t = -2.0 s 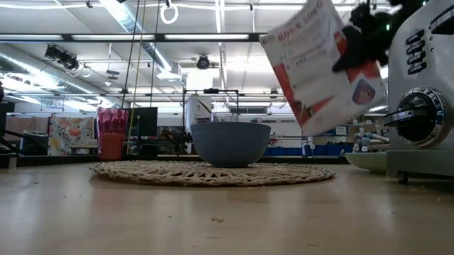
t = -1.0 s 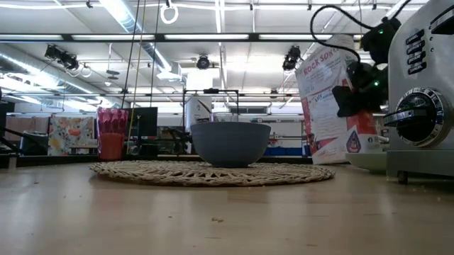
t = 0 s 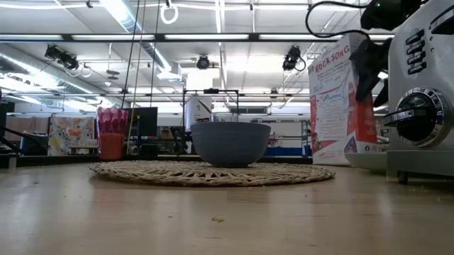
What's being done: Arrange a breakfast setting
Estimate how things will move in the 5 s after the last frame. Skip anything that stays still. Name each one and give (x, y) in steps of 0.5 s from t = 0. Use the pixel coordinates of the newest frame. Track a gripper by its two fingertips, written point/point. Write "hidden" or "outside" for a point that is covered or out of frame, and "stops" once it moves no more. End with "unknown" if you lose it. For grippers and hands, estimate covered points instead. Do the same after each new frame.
white and red cereal box: (343, 101) (346, 101) (350, 103) (355, 106) (369, 129) (383, 152) stops
robot's right gripper: (357, 100)/(374, 106) (368, 97)/(384, 105) (367, 93)/(380, 103) (362, 89)/(374, 101) (360, 64)/(370, 78) (364, 65)/(374, 76) (346, 52)/(357, 65) outside/(322, 2) outside (326, 45)/(338, 58) (378, 92)/(408, 96)

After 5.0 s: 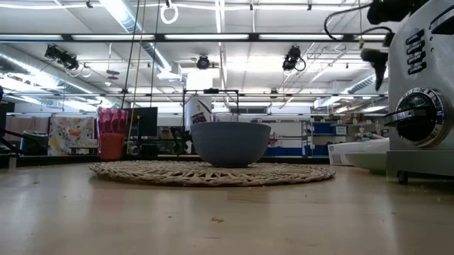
white and red cereal box: (383, 152) (383, 152) (380, 152) (376, 152) (369, 136) (369, 141) (369, 147) (369, 152) stops
robot's right gripper: (378, 92)/(408, 96) (409, 122)/(444, 124) (402, 137)/(432, 139) (386, 142)/(414, 145) (376, 113)/(400, 114) (373, 130)/(397, 132) (365, 128)/(388, 131) (370, 126)/(392, 129) (376, 97)/(397, 100) (373, 87)/(393, 91) (359, 80)/(376, 86)

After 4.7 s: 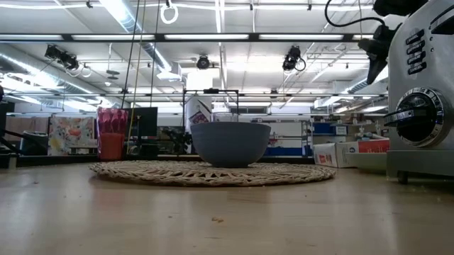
white and red cereal box: (369, 152) (369, 152) (369, 152) (369, 152) (369, 152) (365, 152) (359, 152) (348, 152) (342, 152) (337, 152) (336, 144)
robot's right gripper: (367, 84)/(387, 90) (353, 76)/(369, 84) (389, 81)/(412, 83) (443, 109)/outside outside (437, 129)/outside (445, 136)/outside (412, 129)/(436, 138) (402, 132)/(418, 142) (404, 133)/(411, 138) (406, 123)/(406, 123)

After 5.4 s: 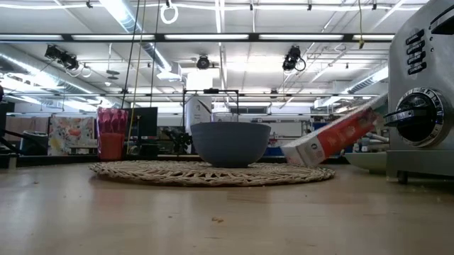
white and red cereal box: (339, 130) (397, 89) (389, 84) (374, 86) (359, 89) (350, 93) (349, 97) (349, 100) stops
robot's right gripper: (396, 83)/(396, 83) (391, 26)/(391, 26) (385, 23)/(385, 23) (376, 23)/(376, 23) (358, 34)/(358, 34) (345, 37)/(345, 37) (345, 43)/(345, 43) (347, 47)/(347, 47) (346, 54)/(346, 54) (347, 56)/(348, 56) (341, 45)/(345, 46)

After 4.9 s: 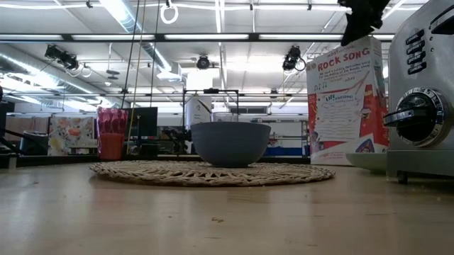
red apple: hidden hidden hidden hidden hidden hidden hidden hidden hidden (6, 4) (81, 54)
robot's left gripper: outside outside outside outside outside outside outside outside outside outside (110, 34)/(111, 33)
robot's right gripper: (341, 47)/(345, 48) (334, 27)/(338, 30) (328, 7)/(332, 12) outside outside outside outside outside outside outside outside

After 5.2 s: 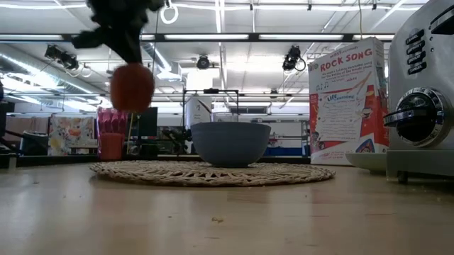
red apple: (132, 88) (145, 109) (158, 129) (165, 142) stops
blue-gray bowl: (231, 144) (231, 144) (231, 144) (231, 144) (231, 144) (231, 144) (231, 144) (232, 142) (237, 135) (232, 140) (228, 143)
robot's left gripper: (138, 67)/(140, 66) (171, 106)/(173, 106) (174, 119)/(176, 118) (170, 119)/(172, 119) (170, 122)/(172, 121) (165, 123)/(174, 122) (162, 90)/(174, 86) (154, 60)/(165, 53) (153, 60)/(164, 53) (157, 57)/(168, 50) (174, 28)/(183, 17)
robot's right gripper: outside outside outside outside outside (279, 33)/(272, 46) (256, 103)/(247, 104) (257, 139)/(253, 139) (252, 125)/(251, 125) (245, 125)/(244, 125) (255, 136)/(251, 135)

